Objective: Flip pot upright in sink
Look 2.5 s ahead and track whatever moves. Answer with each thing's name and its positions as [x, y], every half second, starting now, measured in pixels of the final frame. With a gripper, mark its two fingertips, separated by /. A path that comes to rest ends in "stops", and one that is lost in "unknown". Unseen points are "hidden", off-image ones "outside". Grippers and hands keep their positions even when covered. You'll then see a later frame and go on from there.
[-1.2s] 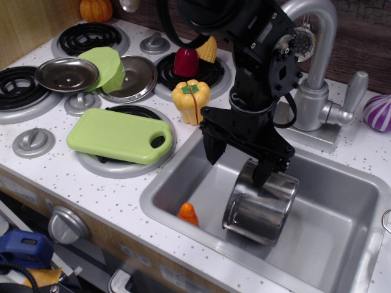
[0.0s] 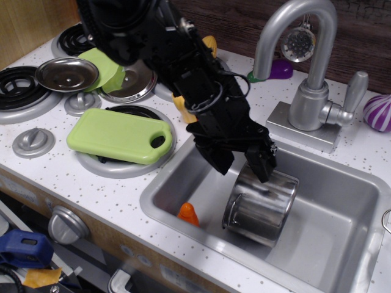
stainless steel pot: [261, 204] [268, 207] [280, 211] [281, 211] [265, 213] [246, 210]
black robot gripper: [224, 175]/[265, 182] [237, 190]/[282, 191] [259, 201]/[293, 199] [272, 203]/[287, 204] [274, 206]/[286, 208] [270, 210]/[281, 212]

